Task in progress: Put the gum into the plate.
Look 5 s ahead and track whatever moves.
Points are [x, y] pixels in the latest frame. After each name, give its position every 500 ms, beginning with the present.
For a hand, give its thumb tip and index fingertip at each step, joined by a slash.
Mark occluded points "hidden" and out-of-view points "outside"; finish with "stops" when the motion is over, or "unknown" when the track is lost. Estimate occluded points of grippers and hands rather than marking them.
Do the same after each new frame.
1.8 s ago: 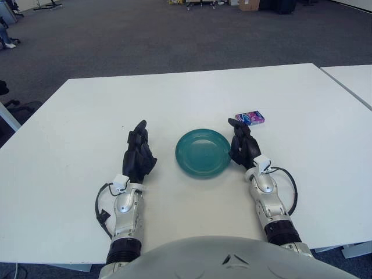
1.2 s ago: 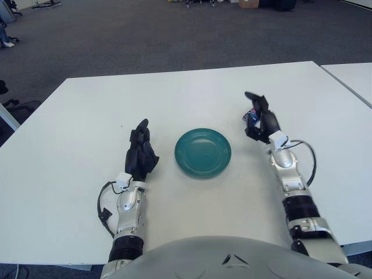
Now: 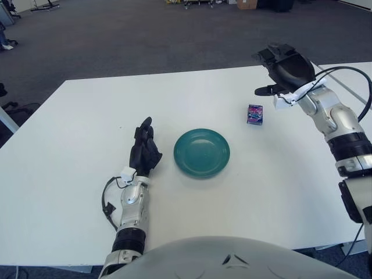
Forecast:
blue and pink gum pack: [255, 115] [255, 115] [255, 115] [255, 114] [256, 113] [258, 115] [260, 116] stops
right robot hand: [255, 92]/[252, 56] [256, 101]/[252, 72] [256, 109]/[253, 88] [253, 117]/[252, 100] [250, 122]/[252, 105] [255, 124]/[256, 107] [257, 125]/[259, 107] [255, 127]/[260, 108] stops

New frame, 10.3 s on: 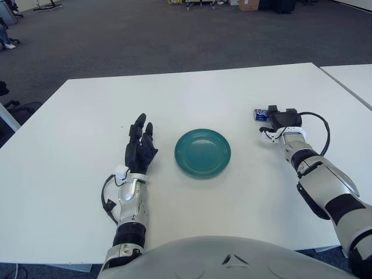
blue and pink gum pack: [268, 116] [267, 116] [267, 116] [267, 116] [266, 116] [264, 118] [262, 121] [262, 123] [262, 124] [263, 123] [264, 121]

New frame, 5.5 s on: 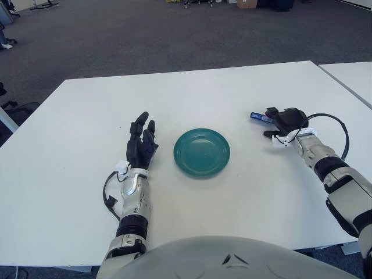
right robot hand: [263, 133]/[266, 113] [264, 134]/[267, 113] [264, 133]/[267, 113] [264, 133]/[267, 113] [263, 133]/[266, 113] [261, 134]/[265, 116] [261, 133]/[265, 117] [263, 130]/[267, 115] [266, 115]/[270, 103] [257, 93]/[260, 80] [248, 70]/[251, 56]

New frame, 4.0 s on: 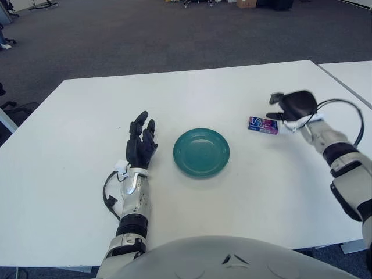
right robot hand: [266, 115]/[270, 103] [257, 93]/[260, 80] [248, 70]/[251, 56] [248, 77]/[249, 63] [247, 84]/[248, 70] [249, 93]/[248, 77] [257, 107]/[254, 85] [256, 116]/[254, 95] [250, 122]/[251, 103] [244, 129]/[247, 112] [243, 129]/[247, 113]

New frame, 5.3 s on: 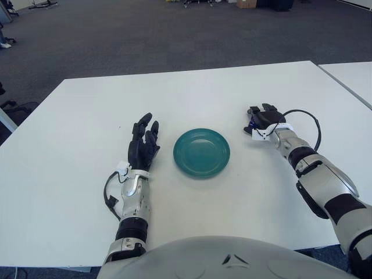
right robot hand: [244, 129]/[248, 113] [246, 129]/[252, 113] [249, 128]/[254, 113] [251, 129]/[256, 113] [251, 130]/[257, 114] [251, 131]/[257, 115] [251, 130]/[257, 115] [252, 130]/[257, 115] [252, 131]/[257, 115] [254, 132]/[257, 115] [255, 132]/[257, 115]

